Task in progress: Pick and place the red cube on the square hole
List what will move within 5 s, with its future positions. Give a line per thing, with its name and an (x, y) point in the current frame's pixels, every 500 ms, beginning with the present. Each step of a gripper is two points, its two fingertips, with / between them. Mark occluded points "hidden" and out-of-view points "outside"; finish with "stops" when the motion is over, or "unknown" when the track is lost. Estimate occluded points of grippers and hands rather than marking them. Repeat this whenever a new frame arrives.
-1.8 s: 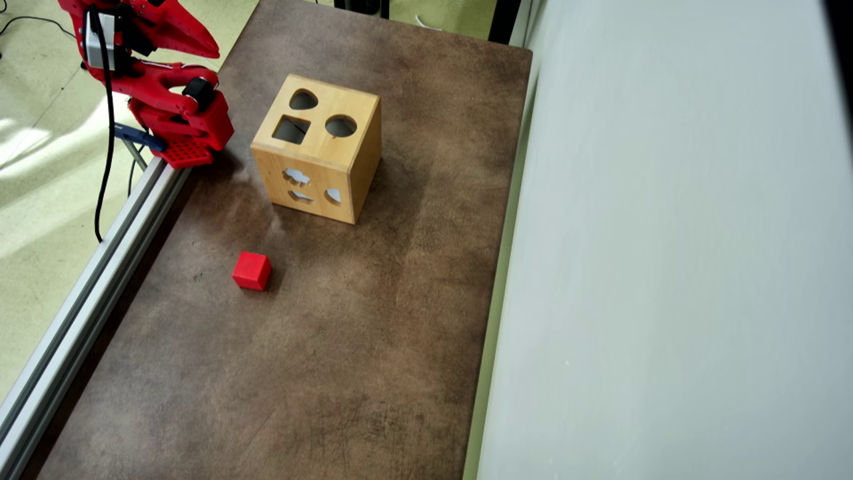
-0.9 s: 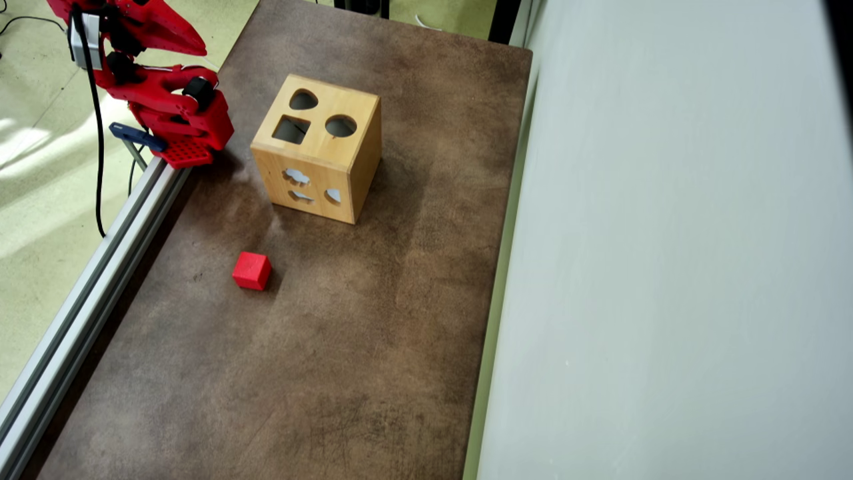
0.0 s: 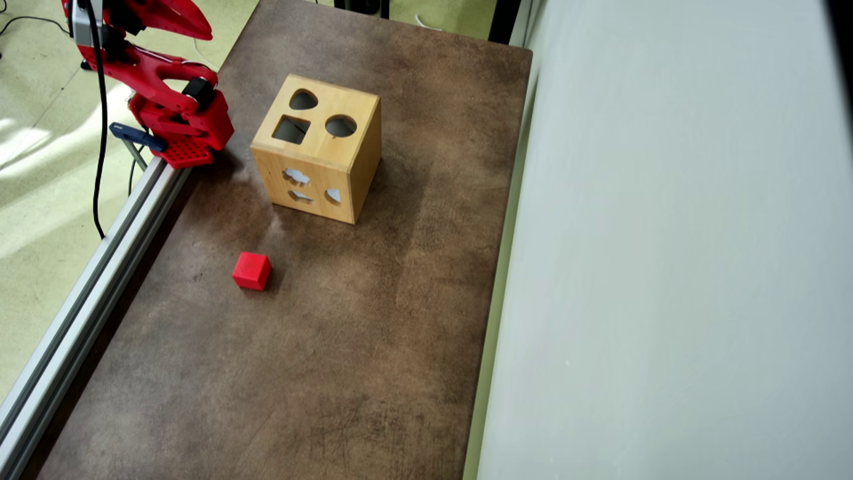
gripper: (218, 43)/(218, 42) (223, 68)/(224, 67) (198, 131)/(198, 131) (195, 172)/(195, 172) (204, 201)/(205, 202) (215, 222)/(216, 222) (216, 222)/(229, 232) (215, 222)/(247, 240) (214, 219)/(244, 233) (217, 224)/(241, 235) (225, 246)/(249, 257)

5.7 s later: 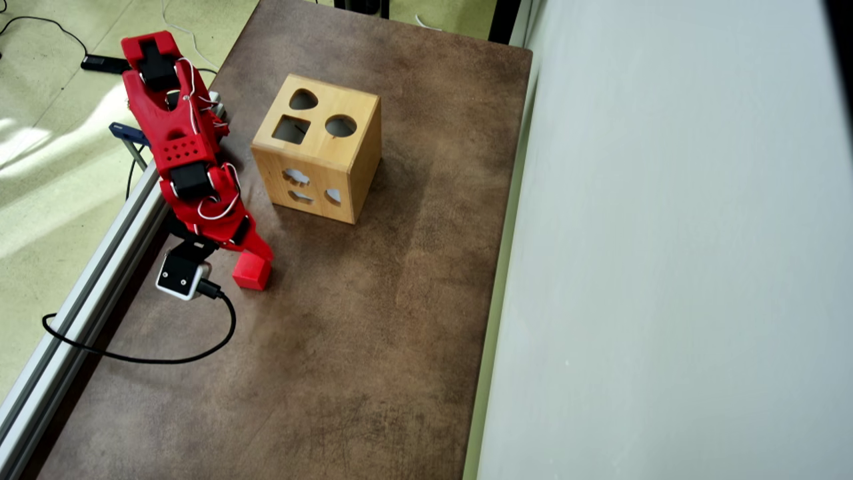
red cube: (252, 272) (252, 272) (252, 272) (252, 272) (252, 272) (249, 273) (247, 277) (228, 242) (202, 190) (193, 116) (220, 65)
gripper: (227, 248)/(256, 262) (230, 250)/(260, 263) (234, 259)/(264, 272) (237, 265)/(266, 278) (237, 265)/(266, 278) (237, 266)/(253, 274) (237, 271)/(253, 277) (221, 240)/(238, 247) (200, 199)/(216, 203) (196, 128)/(207, 122) (225, 79)/(236, 68)

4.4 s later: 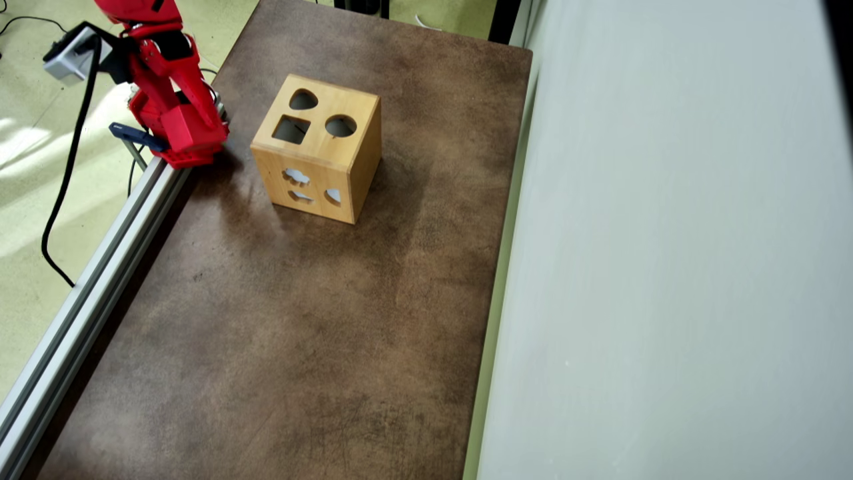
red cube: (188, 128) (215, 69) (241, 48) (255, 53) (271, 72) (280, 88) (283, 96) (283, 101) (283, 107) (284, 113) (283, 117)
gripper: (191, 143)/(203, 139) (219, 86)/(230, 76) (246, 61)/(256, 50) (257, 62)/(268, 54) (273, 80)/(286, 77) (278, 85)/(293, 84) (275, 95)/(290, 95) (273, 99)/(289, 100) (273, 101)/(289, 103) (276, 109)/(292, 112) (275, 113)/(290, 116)

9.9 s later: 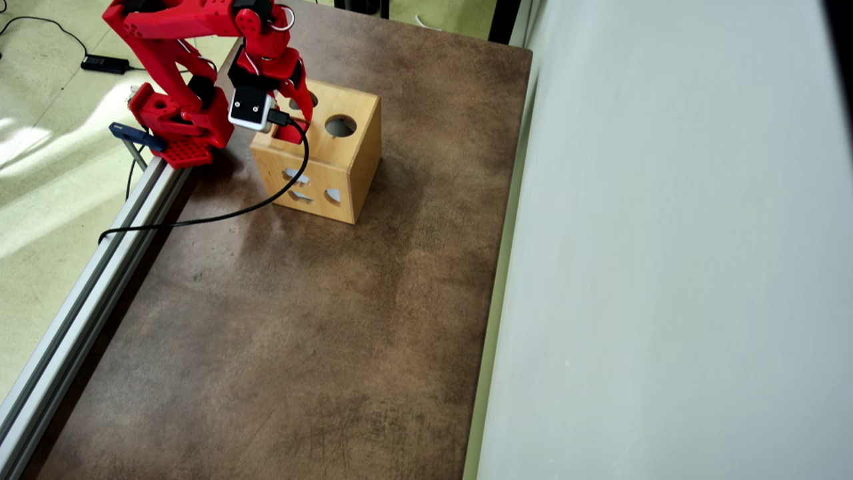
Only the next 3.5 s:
gripper: (280, 115)/(299, 120) (281, 116)/(292, 118) (270, 89)/(270, 89) (241, 58)/(241, 58) (219, 47)/(219, 47) (203, 28)/(203, 28) (191, 24)/(191, 23) (191, 24)/(191, 23)

